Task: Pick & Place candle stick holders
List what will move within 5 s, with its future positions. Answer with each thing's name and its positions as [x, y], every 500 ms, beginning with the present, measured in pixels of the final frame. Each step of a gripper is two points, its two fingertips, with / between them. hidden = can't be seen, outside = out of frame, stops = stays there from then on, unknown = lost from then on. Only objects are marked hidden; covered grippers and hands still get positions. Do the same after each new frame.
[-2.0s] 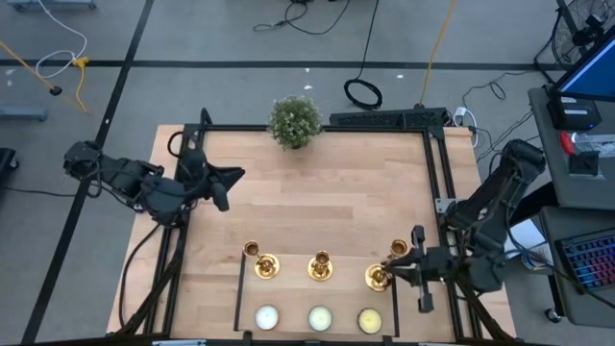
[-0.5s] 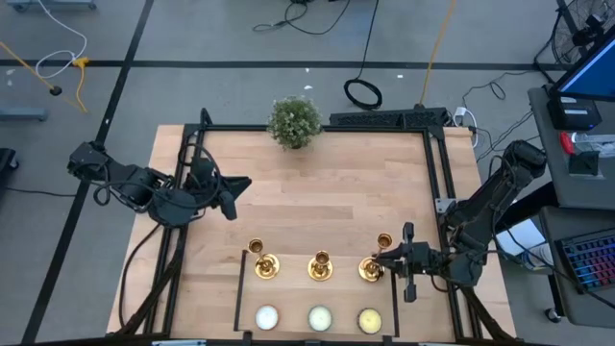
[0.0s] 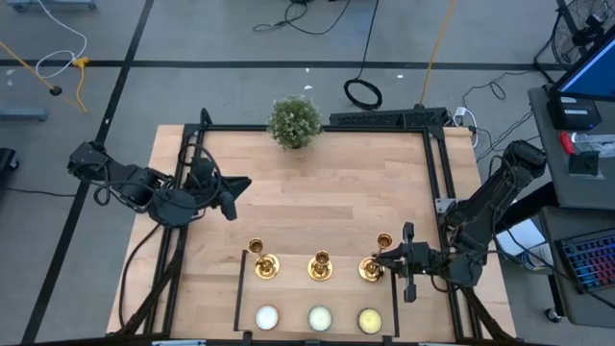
robot's right gripper: [373, 259]/[373, 258] [373, 258]/[373, 257] [373, 256]/[373, 255] [374, 257]/[374, 256] [374, 259]/[374, 258] [374, 261]/[374, 259] [373, 261]/[373, 260] [373, 263]/[373, 257] [374, 267]/[374, 256] [381, 272]/[380, 256] [395, 278]/[394, 262]

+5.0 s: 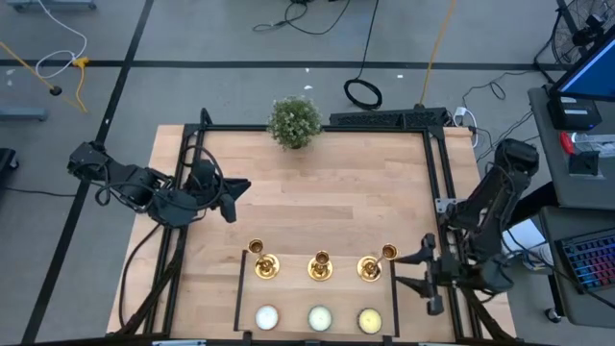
robot's left gripper: [250, 181]/[252, 183] [249, 189]/[251, 192] [234, 183]/[235, 186] [221, 231]/[220, 235] [209, 261]/[208, 265] [204, 259]/[203, 264] [204, 259]/[202, 263] [203, 268]/[201, 273] stops
robot's right gripper: [395, 278]/[394, 262] [429, 313]/[425, 306] [396, 307]/[396, 307] [385, 333]/[385, 333] [376, 343]/[376, 343] outside [352, 342]/[352, 342] [345, 340]/[345, 340] [342, 339]/[342, 339] [345, 336]/[345, 336] [350, 329]/[350, 329]

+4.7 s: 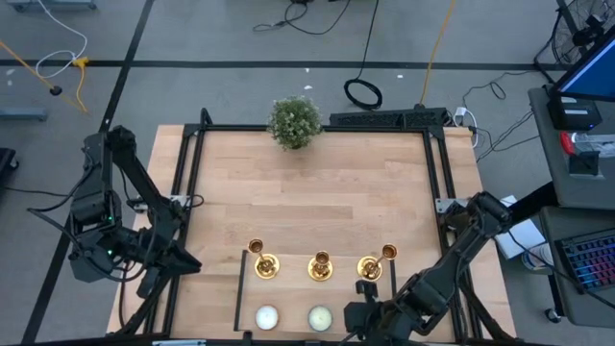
robot's right gripper: [348, 333]/[348, 333] [349, 331]/[349, 331] [351, 328]/[351, 328] [350, 332]/[350, 332] [349, 330]/[349, 330] [352, 327]/[352, 327] [355, 328]/[355, 328] [357, 328]/[357, 328] [359, 329]/[359, 329] [358, 332]/[358, 332] [333, 313]/[333, 313]

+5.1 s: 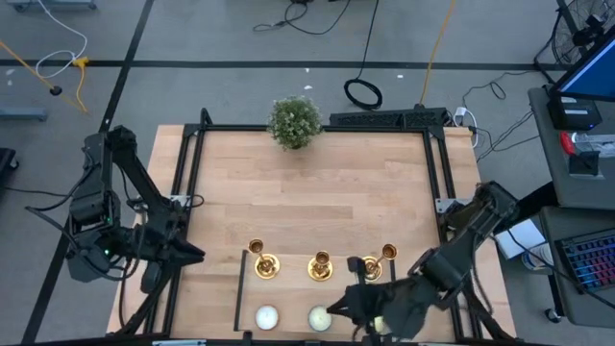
robot's left gripper: [206, 257]/[205, 262] [203, 224]/[202, 229] [202, 188]/[202, 193] [209, 188]/[209, 193] [206, 176]/[207, 181] [215, 172]/[216, 177] [224, 169]/[225, 173] [229, 172]/[231, 175] [232, 178]/[234, 182] [236, 184]/[238, 187] [236, 178]/[238, 181]
robot's right gripper: [328, 311]/[328, 311] [338, 281]/[338, 281] [375, 253]/[375, 253] [373, 253]/[373, 253] [404, 208]/[404, 208] [408, 218]/[408, 218] [409, 223]/[409, 223] [409, 217]/[409, 217] [404, 220]/[404, 220] [400, 233]/[400, 233] [394, 234]/[394, 234]

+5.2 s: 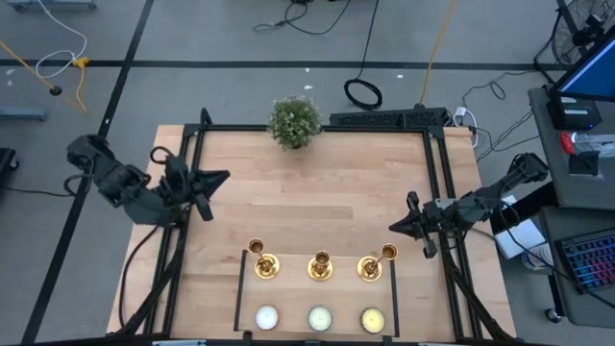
robot's right gripper: [391, 228]/[391, 228] [390, 225]/[390, 225] [389, 216]/[389, 216] [388, 227]/[388, 227] [386, 222]/[386, 222] [382, 215]/[382, 215] [380, 201]/[380, 201] [383, 201]/[383, 201] [388, 198]/[388, 198] stops

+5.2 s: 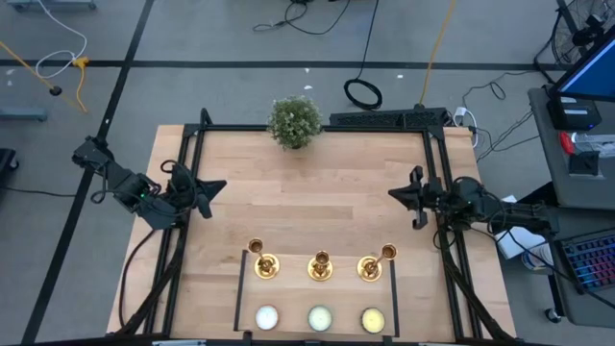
robot's left gripper: [228, 183]/[228, 183] [229, 183]/[229, 183] [232, 192]/[232, 192] [248, 200]/[248, 200] [251, 188]/[251, 188] [250, 194]/[250, 194] [252, 198]/[252, 198] [252, 207]/[252, 208] [249, 210]/[250, 210] stops

